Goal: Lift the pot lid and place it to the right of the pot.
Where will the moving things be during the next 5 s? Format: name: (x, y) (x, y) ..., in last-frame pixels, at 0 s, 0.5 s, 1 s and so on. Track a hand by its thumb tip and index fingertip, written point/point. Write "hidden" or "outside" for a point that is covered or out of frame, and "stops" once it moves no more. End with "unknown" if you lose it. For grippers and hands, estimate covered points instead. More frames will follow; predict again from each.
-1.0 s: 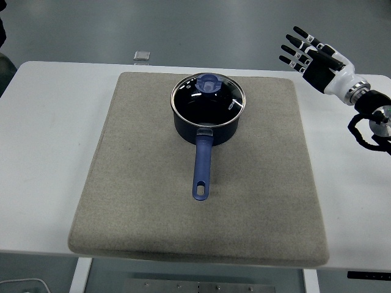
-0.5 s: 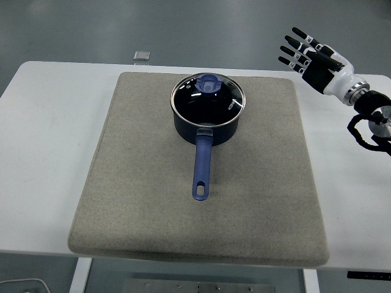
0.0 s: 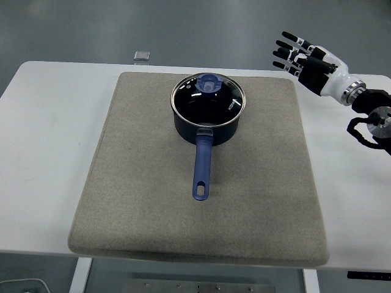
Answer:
black and white robot hand: (298, 60)/(283, 33) (272, 53)/(259, 21) (225, 54)/(219, 18) (205, 75)/(188, 39) (212, 93)/(185, 62) (217, 98)/(188, 70) (215, 98)/(189, 75) (214, 99)/(193, 84) (214, 99)/(194, 84) (213, 98)/(195, 84) (216, 93)/(197, 78)

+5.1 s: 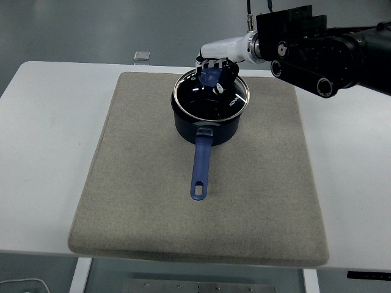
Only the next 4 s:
glass pot lid with blue knob: (211, 95) (224, 83) (263, 70) (283, 95) (277, 111) (275, 114) stops
black and white robot hand: (216, 92)/(198, 76) (229, 81)/(210, 67) (268, 68)/(252, 55) (286, 93)/(274, 79) (280, 109)/(268, 96) (269, 105)/(256, 82) (251, 87)/(244, 57) (264, 60)/(256, 32) (279, 56)/(267, 30)

